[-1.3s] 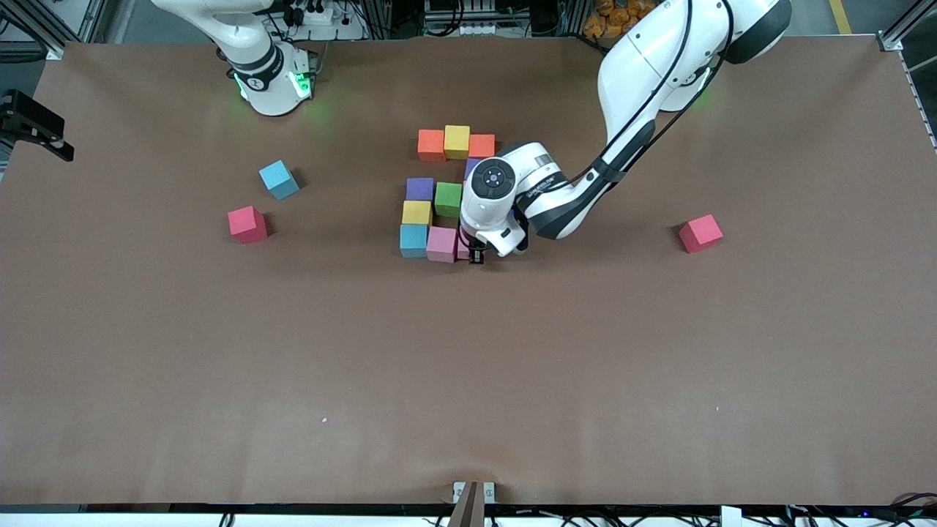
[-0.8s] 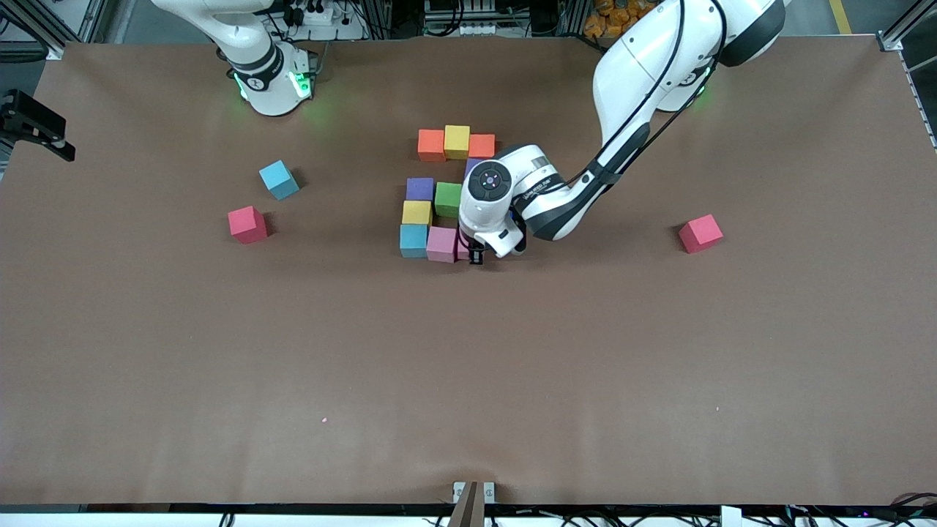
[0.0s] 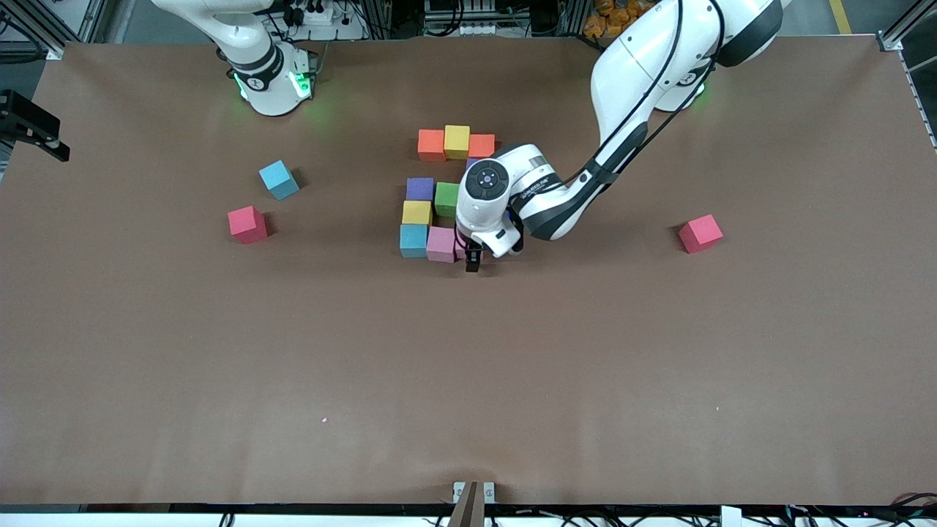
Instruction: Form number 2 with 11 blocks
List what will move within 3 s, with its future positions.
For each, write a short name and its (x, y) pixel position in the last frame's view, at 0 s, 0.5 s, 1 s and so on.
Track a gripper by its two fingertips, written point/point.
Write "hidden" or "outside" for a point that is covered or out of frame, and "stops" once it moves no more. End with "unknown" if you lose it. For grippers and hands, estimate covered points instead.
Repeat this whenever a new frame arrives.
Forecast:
robot's left gripper: (470, 263)/(470, 229) (482, 266)/(482, 230) (490, 257)/(492, 218) (548, 287)/(553, 245) (616, 301)/(631, 257) (661, 281)/(693, 244) (722, 242)/(768, 213)

